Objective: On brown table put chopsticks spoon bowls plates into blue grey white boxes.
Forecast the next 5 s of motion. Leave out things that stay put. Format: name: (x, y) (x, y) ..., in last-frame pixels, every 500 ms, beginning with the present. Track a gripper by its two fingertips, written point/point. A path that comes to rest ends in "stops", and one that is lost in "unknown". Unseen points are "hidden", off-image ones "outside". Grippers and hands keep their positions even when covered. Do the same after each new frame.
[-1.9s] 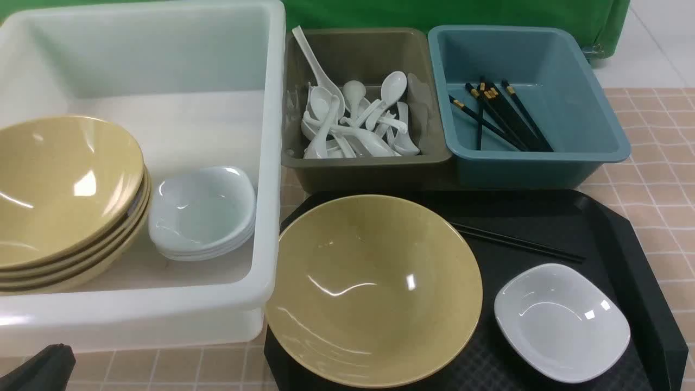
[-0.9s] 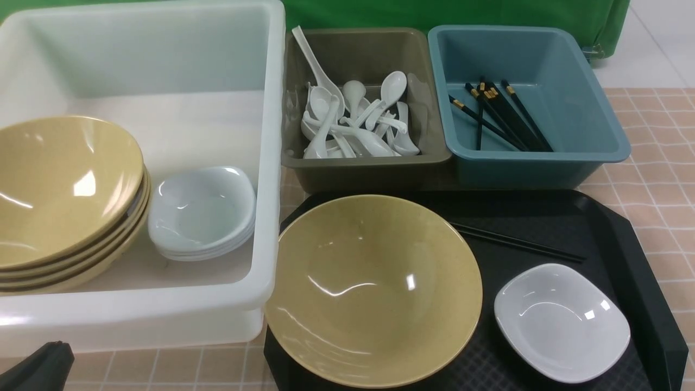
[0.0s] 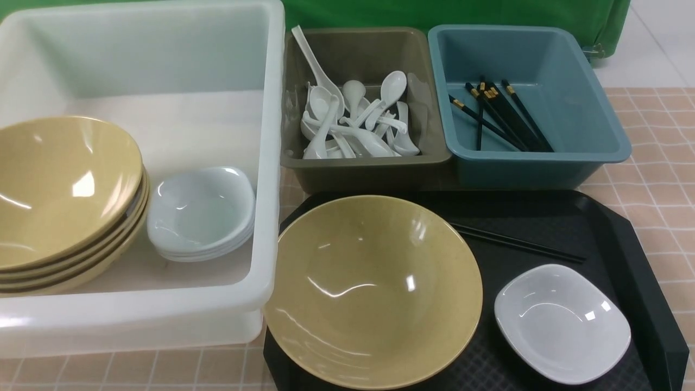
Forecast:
large yellow bowl: (374, 290) (374, 290) (374, 290) (376, 290) (424, 285) (435, 283) (409, 240) (315, 111) (149, 104) (49, 163) (40, 182)
small white dish: (561, 323) (561, 323) (561, 323) (561, 323) (574, 324) (578, 325) stops
robot's left gripper: outside outside (281, 179)/(281, 179) (433, 276)/(433, 276) (532, 260)/(532, 260) (368, 178)/(392, 198) (360, 226)/(372, 236) (353, 75)/(353, 75) outside outside outside
robot's right gripper: outside outside outside (675, 353)/(678, 351) (674, 347)/(677, 345) (673, 341)/(678, 339) (673, 341)/(677, 338) (672, 341)/(677, 338) (672, 340)/(677, 338) (671, 341)/(676, 338) (662, 345)/(668, 342)

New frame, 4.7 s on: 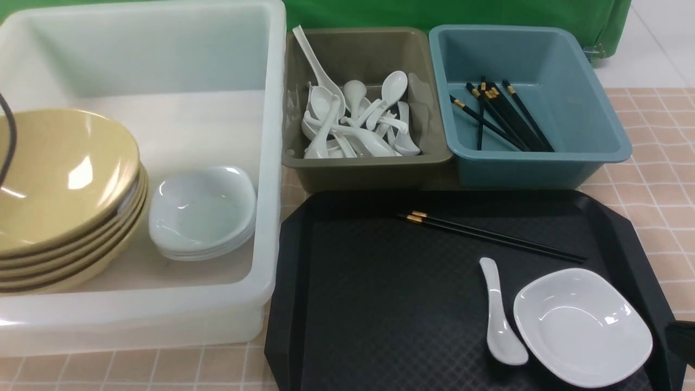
small white dish: (583, 327) (579, 326) (575, 324) (492, 281) (291, 174) (209, 147) (205, 174) (202, 200) stops
white soup spoon: (501, 315) (501, 315) (501, 315) (501, 311) (498, 300) (498, 298) (500, 302) (502, 305) (460, 229) (407, 132) (380, 103)
robot's left gripper: outside outside/(26, 90) (115, 308)/(115, 308) (31, 260)/(31, 260) (17, 252)/(17, 252) (17, 252)/(17, 252) (17, 252)/(18, 252) (21, 253)/(22, 253) stops
robot's right gripper: (671, 340)/(676, 338) (622, 334)/(641, 327) (586, 297)/(624, 278) (600, 300)/(613, 295) (388, 89)/(393, 88) (234, 132)/(242, 128) (235, 139)/(279, 112) (524, 242)/(571, 229) (476, 280)/(511, 282) (415, 137)/(420, 135) (384, 84)/(414, 66)

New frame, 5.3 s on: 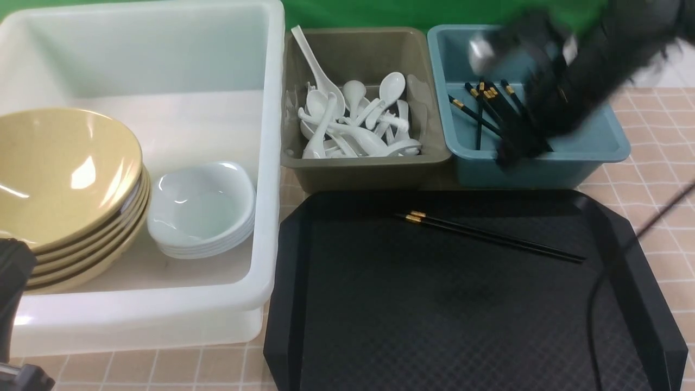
black chopstick with gold band: (490, 239) (490, 239) (473, 275) (450, 289) (434, 286) (425, 290) (425, 226) (433, 113) (464, 86) (500, 113) (497, 115)
black chopstick with gold band: (496, 236) (496, 236) (478, 274) (455, 288) (438, 285) (439, 281) (442, 279) (442, 279) (442, 279) (442, 279) (441, 285)
robot's right gripper: (495, 163)/(520, 146) (481, 238)/(502, 218) (450, 281)/(471, 262) (427, 284)/(445, 265) (422, 269)/(430, 263) (397, 259)/(399, 257) (391, 281)/(402, 271) (386, 219)/(390, 216) outside (449, 184)/(470, 174) (415, 265)/(427, 256)

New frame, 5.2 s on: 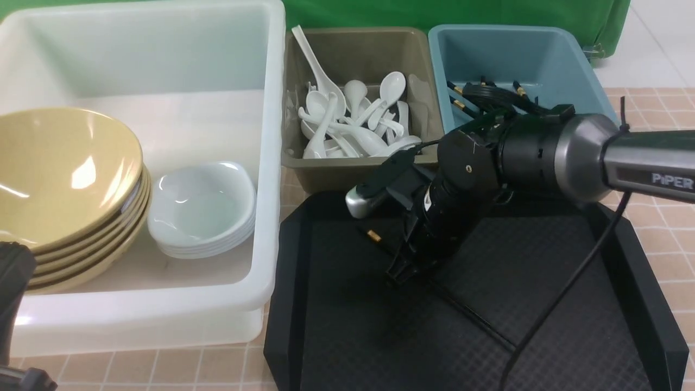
black chopstick with gold band: (440, 289) (461, 160) (487, 92) (514, 110) stops
robot's left gripper: (22, 253)/(23, 253) (16, 246)/(17, 246) (14, 244)/(15, 244) (14, 244)/(15, 244) (14, 244)/(15, 244) (14, 243)/(14, 244) (14, 244)/(15, 244) (14, 254)/(14, 254) (64, 351)/(65, 351) (70, 353)/(71, 353) (70, 353)/(71, 353)
robot's right gripper: (413, 269)/(417, 266) outside outside (660, 190)/(664, 187) outside outside outside stops

